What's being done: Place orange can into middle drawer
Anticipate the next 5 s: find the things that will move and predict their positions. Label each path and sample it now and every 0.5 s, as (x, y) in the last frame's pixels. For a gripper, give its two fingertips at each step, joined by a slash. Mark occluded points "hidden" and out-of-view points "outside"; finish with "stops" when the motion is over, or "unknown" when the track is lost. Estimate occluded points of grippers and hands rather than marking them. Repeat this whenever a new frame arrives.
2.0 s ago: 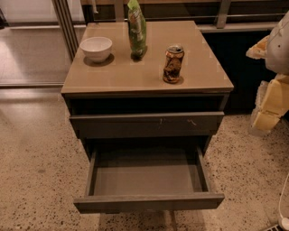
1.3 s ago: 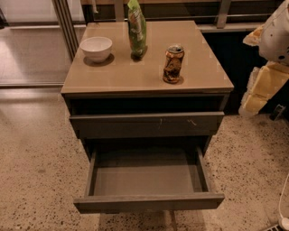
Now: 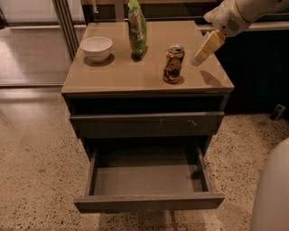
orange can: (173, 64) (173, 64) (173, 64) (173, 64) (173, 64) (173, 63) (173, 63) (172, 63) (172, 68) (173, 75) (175, 85)
robot gripper: (194, 63)/(205, 17) (182, 64)/(192, 23) (176, 68)/(185, 29) (173, 71)/(182, 36) (172, 72)/(179, 43) (170, 68)/(175, 50) (168, 67)/(173, 53) (168, 68)/(173, 53) (169, 73)/(173, 55) (171, 81)/(173, 59) (174, 92)/(174, 68)

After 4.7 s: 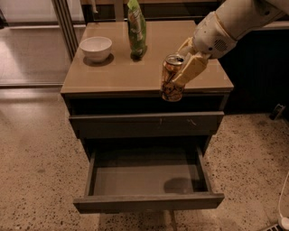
orange can: (173, 78) (175, 89) (179, 114) (177, 144) (176, 157) (176, 163) (174, 170) (171, 175) (171, 175) (170, 172) (169, 170)
robot gripper: (172, 84)/(173, 60) (175, 96)/(174, 72) (178, 122)/(177, 100) (175, 151)/(174, 132) (174, 165)/(173, 146) (175, 171)/(173, 153) (173, 178)/(170, 160) (171, 182)/(168, 166) (171, 182)/(168, 166) (170, 179)/(167, 164) (169, 176)/(166, 162)

